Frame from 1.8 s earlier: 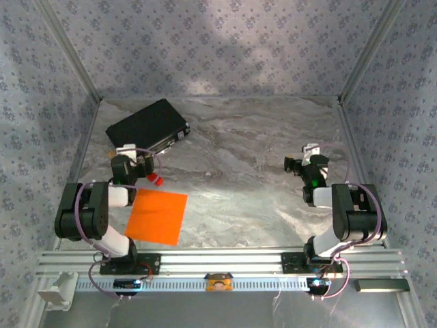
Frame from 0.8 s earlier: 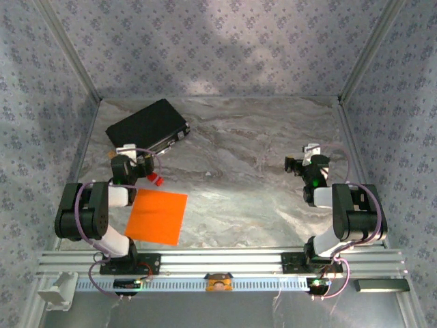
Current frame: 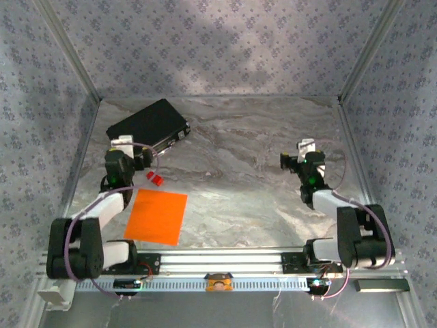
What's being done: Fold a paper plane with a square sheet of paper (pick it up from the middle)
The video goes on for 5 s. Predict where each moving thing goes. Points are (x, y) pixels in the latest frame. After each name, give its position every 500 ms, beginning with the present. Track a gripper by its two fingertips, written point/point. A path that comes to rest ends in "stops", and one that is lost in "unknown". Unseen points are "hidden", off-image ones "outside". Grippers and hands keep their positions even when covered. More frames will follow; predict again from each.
orange square paper sheet: (157, 217) (157, 217) (157, 217) (157, 217) (161, 215) (177, 210) (193, 205) (193, 205) (195, 206) (212, 200) (216, 197)
robot's left gripper: (121, 149)/(145, 148) (114, 160)/(135, 148) (151, 195)/(171, 183) (151, 207)/(171, 194) (159, 211)/(179, 199) (179, 204)/(196, 190) (206, 191)/(223, 177) (184, 186)/(206, 180) (186, 199)/(208, 195) (207, 194)/(229, 189) (206, 190)/(228, 184)
robot's right gripper: (286, 153)/(310, 152) (280, 144)/(301, 150) (259, 160)/(276, 169) (256, 164)/(273, 172) (258, 164)/(276, 173) (263, 167)/(282, 176) (271, 164)/(288, 176) (262, 164)/(278, 174) (256, 168)/(273, 177) (265, 166)/(282, 177) (268, 166)/(285, 178)

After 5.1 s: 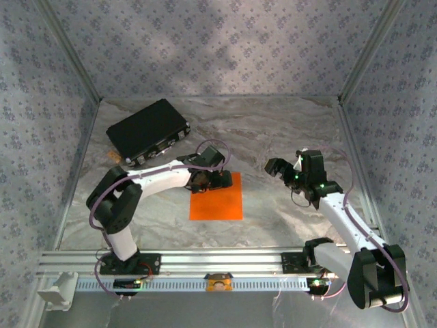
robot's left gripper: (204, 188)/(227, 184) (200, 186)/(223, 184) (202, 191)/(226, 191) stops
robot's right gripper: (268, 166)/(284, 178) (264, 171)/(280, 183) (261, 174)/(278, 186) stops

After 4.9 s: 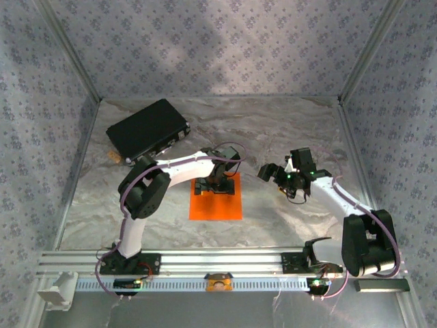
orange square paper sheet: (216, 196) (215, 196) (218, 195) (225, 194) (231, 187) (244, 179) (245, 181) (243, 184) (241, 187) (239, 188) (237, 188)
robot's left gripper: (203, 194)/(226, 194) (205, 194)/(224, 194) (211, 193)/(223, 193) (219, 192)/(228, 191) (227, 186)/(236, 184) (239, 177)/(246, 174) (240, 178)/(246, 175) (236, 184)/(243, 181) (231, 187)/(241, 183) (224, 186)/(234, 184) (223, 186)/(233, 184)
robot's right gripper: (260, 176)/(277, 188) (260, 176)/(277, 188) (262, 168)/(278, 181) (269, 163)/(285, 176) (272, 164)/(288, 177) (273, 164)/(288, 177) (268, 165)/(284, 179) (263, 168)/(280, 180) (254, 174)/(271, 185) stops

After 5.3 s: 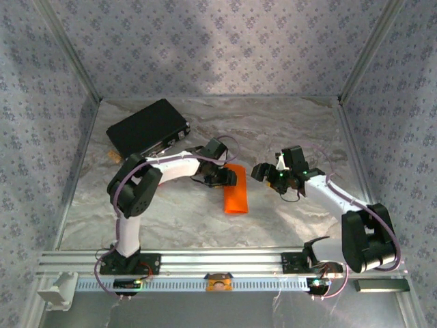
robot's left gripper: (223, 186)/(233, 185) (223, 186)/(234, 186) (222, 186)/(233, 186) (222, 186)/(233, 186) (222, 186)/(233, 187) (222, 186)/(233, 187) (222, 186)/(232, 187) (222, 186)/(232, 187) (222, 186)/(232, 187) (219, 184)/(230, 184) (230, 170)/(230, 170)
robot's right gripper: (253, 175)/(267, 184) (252, 176)/(266, 184) (253, 177)/(266, 185) (252, 176)/(265, 184) (253, 176)/(265, 184) (252, 176)/(265, 184) (252, 181)/(253, 182) (242, 187)/(242, 187) stops

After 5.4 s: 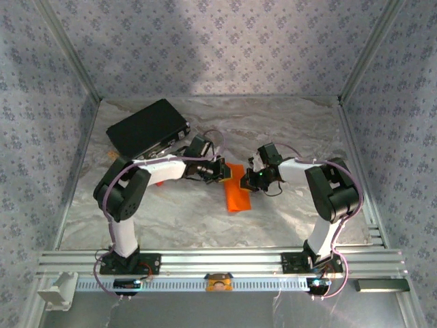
robot's left gripper: (232, 177)/(232, 177) (232, 181)/(232, 181) (226, 187)/(226, 187) (228, 175)/(228, 175) (225, 182)/(225, 182) (227, 177)/(227, 177) (226, 177)/(226, 177) (225, 173)/(225, 173) (225, 170)/(225, 170) (226, 167)/(226, 167) (226, 164)/(226, 164)

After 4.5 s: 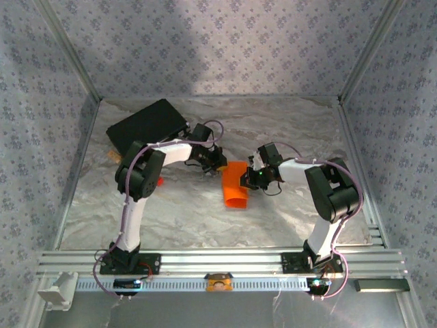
robot's left gripper: (226, 167)/(226, 167) (226, 164)/(226, 164) (227, 162)/(227, 162) (227, 161)/(227, 161) (226, 156)/(226, 156) (220, 153)/(220, 153) (234, 176)/(234, 176) (229, 187)/(229, 187) (226, 189)/(226, 189) (227, 193)/(227, 193) (225, 195)/(225, 195)

